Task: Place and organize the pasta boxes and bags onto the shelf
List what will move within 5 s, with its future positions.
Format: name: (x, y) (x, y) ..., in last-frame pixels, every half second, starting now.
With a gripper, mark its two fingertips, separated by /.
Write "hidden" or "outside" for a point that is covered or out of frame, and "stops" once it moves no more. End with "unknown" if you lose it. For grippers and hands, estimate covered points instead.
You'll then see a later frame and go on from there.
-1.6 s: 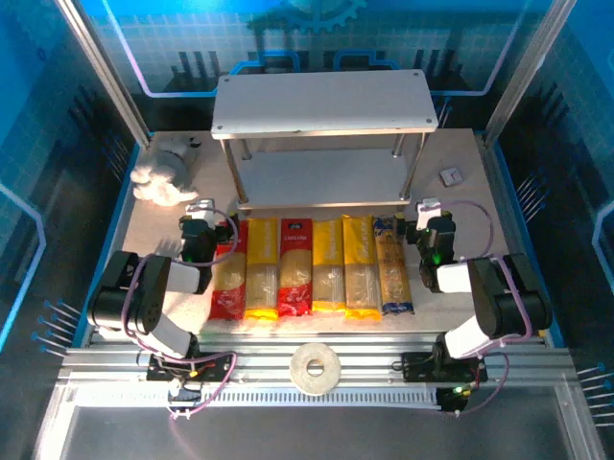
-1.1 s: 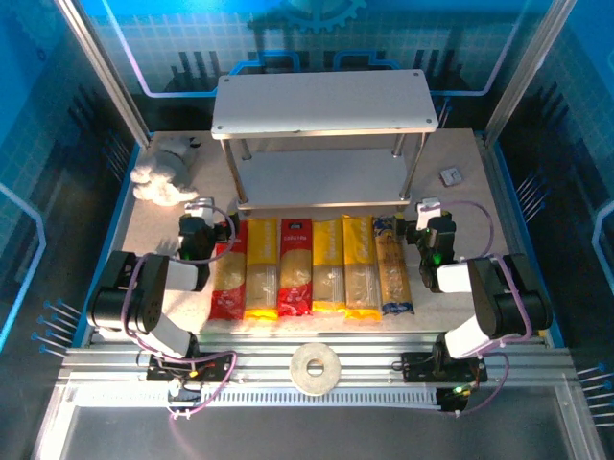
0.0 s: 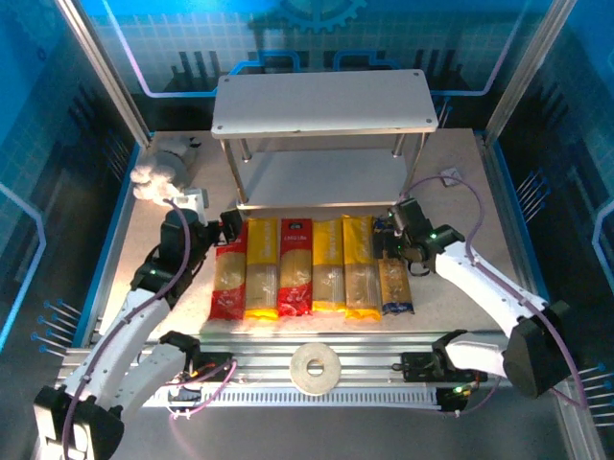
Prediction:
dark blue spaghetti bag: (392, 265) (392, 265) (392, 265) (392, 265) (394, 262) (393, 246) (388, 219) (380, 202) (373, 186) (370, 178) (370, 176)
robot's right gripper: (379, 245)/(414, 244) (380, 266)/(414, 265) (377, 276)/(411, 274) (378, 277)/(405, 276) (390, 274)/(399, 274) (395, 267)/(403, 267) (380, 224)/(388, 223) (371, 199)/(378, 198) (372, 193)/(379, 192) (372, 185)/(379, 185) (358, 178)/(382, 175)

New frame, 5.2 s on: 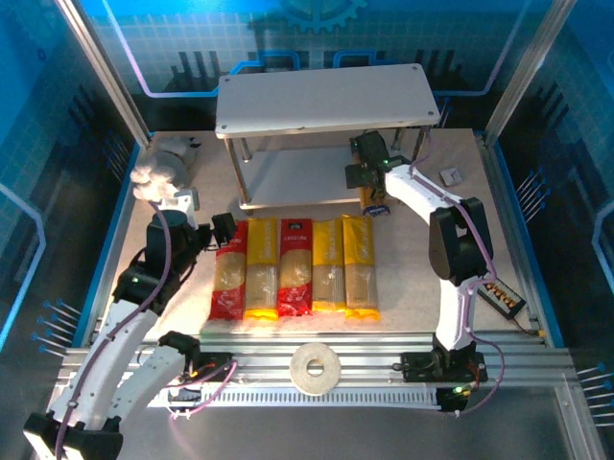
robot's left gripper: (196, 220)/(227, 216) (199, 224)/(229, 220) (219, 235)/(249, 233) (225, 235)/(255, 233) stops
robot's right gripper: (356, 178)/(384, 175) (361, 189)/(394, 186) (357, 262)/(391, 259) (350, 280)/(383, 276) (343, 279)/(376, 275) (348, 279)/(374, 276) (355, 278)/(370, 276) (359, 273)/(371, 270) (357, 250)/(358, 249) (344, 260)/(371, 255) (337, 283)/(370, 279)

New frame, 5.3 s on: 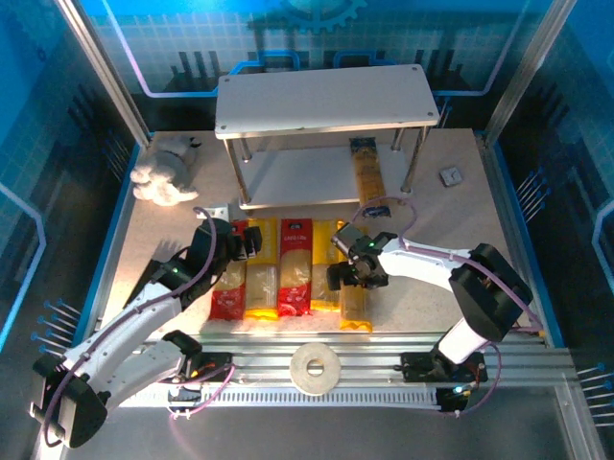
yellow spaghetti bag: (354, 275) (353, 273) (361, 273) (350, 239) (339, 206) (337, 186) (336, 180) (333, 178) stops
robot's left gripper: (221, 233)/(253, 230) (222, 233)/(253, 231) (222, 233)/(253, 231) (222, 233)/(253, 231) (221, 234)/(253, 232) (220, 234)/(252, 232) (220, 234)/(251, 232) (219, 236)/(251, 234) (219, 236)/(251, 234) (220, 237)/(253, 235) (212, 251)/(246, 244)
robot's right gripper: (337, 284)/(370, 281) (346, 282)/(357, 282) (360, 282)/(364, 282) (348, 244)/(352, 243) (337, 208)/(341, 207) (335, 191)/(339, 191) (333, 182)/(337, 181) (324, 179)/(339, 177) (319, 179)/(343, 177) (324, 183)/(352, 179) (337, 214)/(368, 207)

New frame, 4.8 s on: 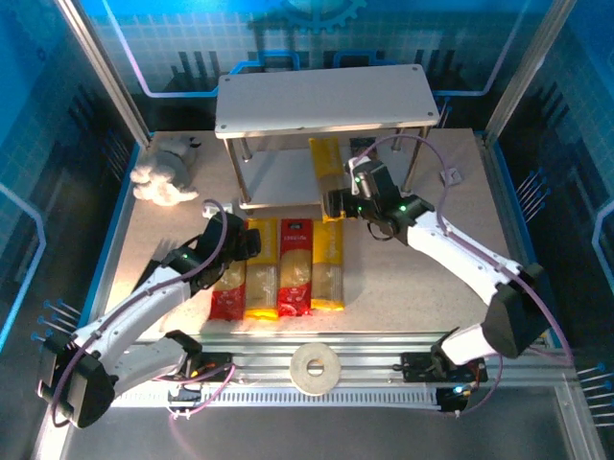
red spaghetti bag: (229, 270) (229, 270) (229, 270) (228, 269) (228, 266) (239, 265) (252, 246) (260, 224) (265, 201) (271, 179) (274, 183)
robot's left gripper: (218, 239)/(251, 236) (210, 264)/(243, 255) (211, 282)/(243, 272) (216, 280)/(240, 271) (225, 272)/(234, 269) (234, 273)/(244, 273) (243, 253)/(253, 252) (254, 217)/(263, 216) (270, 192)/(279, 191) (266, 185)/(275, 183) (261, 180)/(277, 176)
robot's right gripper: (330, 199)/(361, 193) (341, 225)/(371, 219) (349, 225)/(380, 220) (351, 228)/(382, 223) (354, 227)/(385, 222) stops

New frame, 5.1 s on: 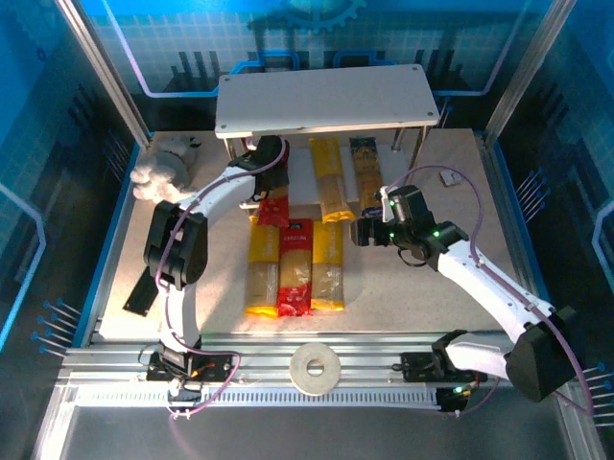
yellow spaghetti bag: (263, 266) (263, 266) (263, 266) (263, 266) (264, 266) (263, 265) (261, 263) (257, 260) (252, 259) (247, 257) (268, 228)
robot's left gripper: (261, 179)/(278, 176) (265, 198)/(287, 194) (250, 241)/(277, 239) (238, 275)/(271, 269) (241, 275)/(273, 268) (246, 274)/(276, 269) (253, 270)/(264, 268) (244, 280)/(253, 278) (225, 279)/(234, 277) (241, 262)/(250, 261) (283, 212)/(290, 211)

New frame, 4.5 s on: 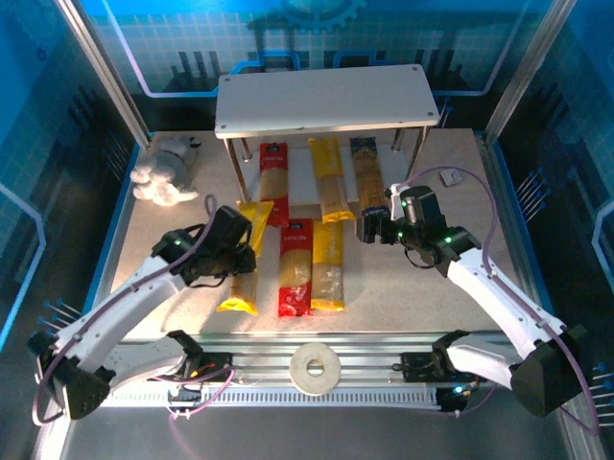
yellow spaghetti bag: (247, 257) (268, 228) (290, 199) (307, 177) (306, 178) stops
robot's left gripper: (240, 263)/(249, 262) (282, 213)/(290, 212) (301, 187)/(308, 186) (299, 180)/(307, 179) (296, 177)/(303, 176) (295, 184)/(305, 182) (291, 181)/(316, 174) (296, 178)/(325, 174) (267, 218)/(300, 220) (221, 238)/(256, 234) (214, 241)/(249, 235)
robot's right gripper: (361, 224)/(392, 221) (365, 224)/(397, 221) (371, 225)/(403, 222) (373, 224)/(406, 221) (372, 224)/(405, 222) (372, 225)/(405, 223) (373, 225)/(405, 223) (373, 228)/(405, 226) (343, 264)/(374, 259) (320, 275)/(352, 271) (314, 274)/(345, 269)

